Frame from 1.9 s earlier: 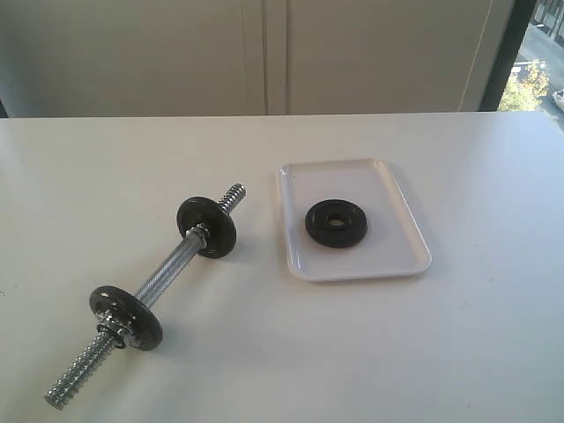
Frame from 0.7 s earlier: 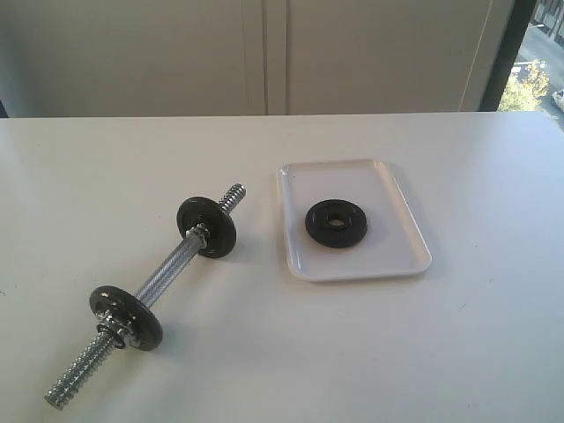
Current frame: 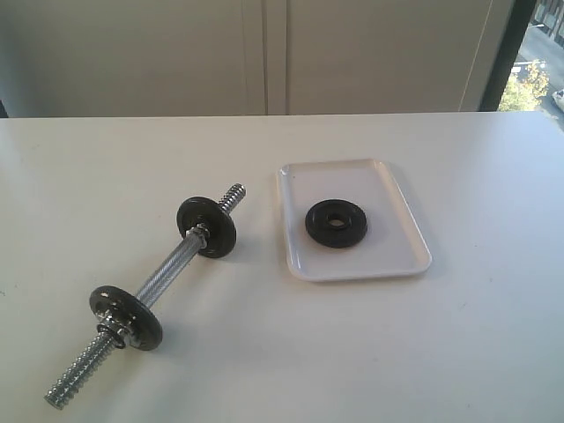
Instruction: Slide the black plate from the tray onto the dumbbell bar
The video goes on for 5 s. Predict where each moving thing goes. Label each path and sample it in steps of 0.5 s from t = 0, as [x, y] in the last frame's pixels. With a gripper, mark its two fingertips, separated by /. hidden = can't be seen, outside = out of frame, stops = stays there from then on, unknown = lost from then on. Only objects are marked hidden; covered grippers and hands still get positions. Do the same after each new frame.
robot's left gripper: outside outside outside outside [101, 168]/[104, 168] [166, 201]/[169, 201] [164, 253]/[201, 260] [178, 259]/[204, 264] [180, 259]/[203, 264] [174, 259]/[197, 265] [174, 261]/[197, 267]

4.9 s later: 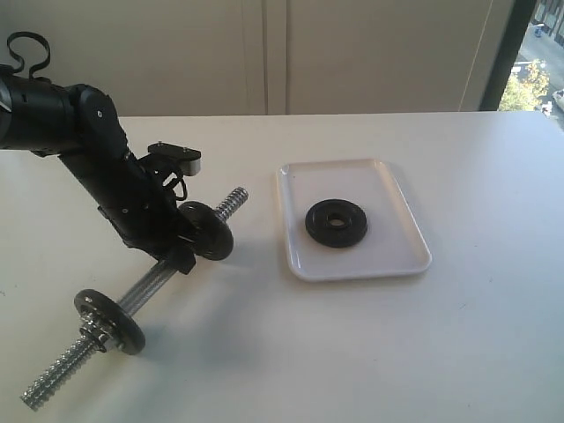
black weight plate: [336, 223] [336, 223] [336, 223] [336, 223] [336, 223] [336, 223] [336, 223] [336, 223] [336, 223] [346, 225] [355, 228]
chrome dumbbell bar with plates: [152, 281] [155, 282] [157, 283] [155, 280] [151, 276] [150, 268] [151, 269] [151, 277] [150, 270] stops
robot's left gripper: [174, 260]/[196, 266] [175, 264]/[199, 270] [178, 271]/[204, 277] [180, 280]/[201, 285] [176, 272]/[196, 278] [173, 251]/[193, 258] [177, 256]/[197, 264] [178, 270]/[197, 278] [177, 258]/[196, 267] stops
robot's right gripper: outside outside outside outside outside [418, 170]/[418, 170] [330, 204]/[353, 190] [309, 212]/[353, 180] [307, 222]/[350, 192] [316, 239]/[360, 210] [321, 239]/[367, 210]

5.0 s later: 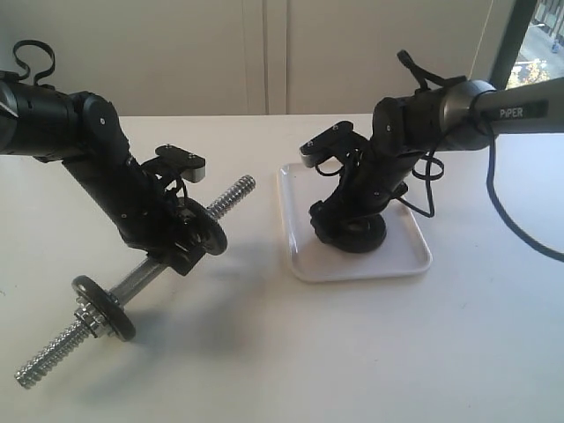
black weight plate: [355, 228] [359, 228] [360, 228] [360, 229] [358, 231] [356, 234] [355, 234] [350, 229] [333, 192] [313, 174] [299, 175]
robot's left gripper: [177, 258]/[196, 267] [177, 258]/[196, 267] [177, 259]/[195, 268] [177, 259]/[195, 268] [177, 259]/[195, 268] [177, 259]/[195, 268] [177, 259]/[195, 268] [177, 260]/[195, 269] [179, 262]/[196, 272] [192, 267]/[206, 279] [193, 267]/[206, 280]
robot's right gripper: [321, 239]/[367, 210] [329, 231]/[374, 199] [330, 231]/[380, 197] [331, 247]/[380, 214] [332, 258]/[379, 227] [333, 267]/[380, 236] [329, 261]/[379, 234] [321, 240]/[371, 218] [295, 199]/[338, 201] [289, 163]/[316, 185] [280, 159]/[305, 186]

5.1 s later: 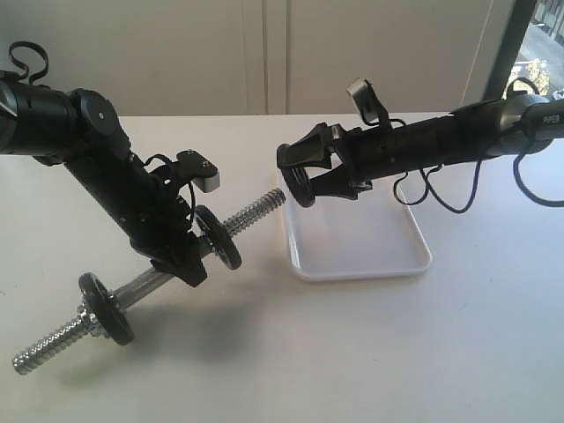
black weight plate: [296, 175] [289, 179] [283, 183] [278, 187] [286, 181] [289, 178] [285, 178] [282, 177] [279, 177] [277, 178] [274, 177]
chrome dumbbell bar with plates: [157, 276] [156, 277] [156, 277] [155, 277] [157, 273] [159, 270] [159, 269] [159, 269] [159, 269] [158, 268] [161, 263]
robot's left gripper: [193, 267]/[206, 280] [193, 267]/[206, 280] [193, 268]/[206, 280] [192, 269]/[205, 282] [192, 268]/[206, 280] [194, 259]/[209, 271] [194, 259]/[209, 271] [194, 259]/[209, 270] [195, 256]/[210, 268] [195, 255]/[210, 266] [196, 250]/[211, 262]
robot's right gripper: [274, 161]/[299, 188] [261, 165]/[287, 191] [258, 166]/[284, 192] [256, 170]/[281, 199] [271, 159]/[293, 192] [271, 160]/[293, 195] [260, 162]/[284, 197] [260, 155]/[283, 191] [260, 159]/[284, 195] [254, 161]/[279, 197] [251, 161]/[276, 198]

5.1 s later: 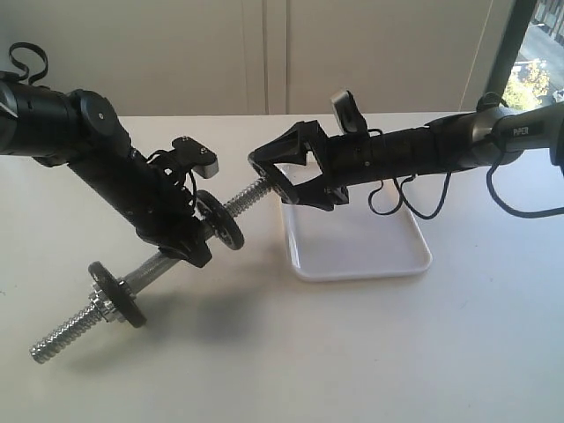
black weight plate: [273, 177] [266, 170] [250, 179] [230, 198] [229, 200] [232, 203] [233, 209] [234, 223] stops
robot's left gripper: [198, 248]/[213, 259] [202, 240]/[218, 250] [202, 237]/[218, 247] [203, 236]/[220, 245] [203, 237]/[219, 247] [203, 237]/[219, 247] [203, 241]/[219, 252] [202, 250]/[218, 261] [199, 223]/[234, 242] [186, 206]/[223, 227] [150, 142]/[153, 143]
robot's right gripper: [251, 159]/[275, 196] [246, 152]/[270, 191] [208, 172]/[238, 209] [201, 178]/[230, 216] [194, 185]/[226, 221] [221, 174]/[248, 212] [277, 163]/[300, 205] [290, 152]/[310, 196] [290, 152]/[310, 195] [291, 134]/[312, 174] [325, 103]/[325, 103]

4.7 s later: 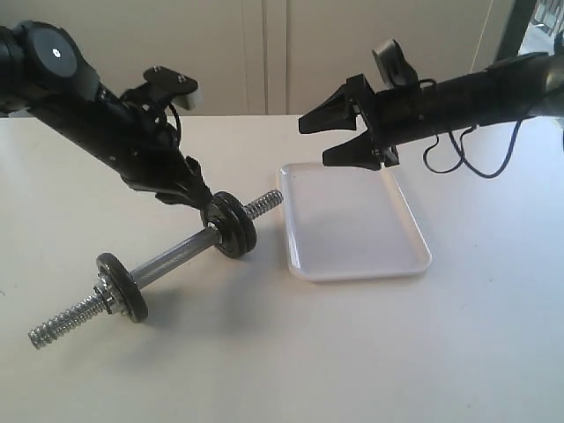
robot's left gripper: [184, 190]/[214, 204] [66, 176]/[70, 177] outside outside outside outside outside outside outside stops
robot's right gripper: [296, 128]/[318, 160] [374, 126]/[375, 127] [550, 98]/[550, 98] [549, 100]/[549, 100] [549, 100]/[549, 100] [549, 100]/[549, 100] [549, 100]/[549, 100] [549, 100]/[549, 100] [549, 100]/[549, 100] [549, 100]/[549, 100] [528, 113]/[528, 113]

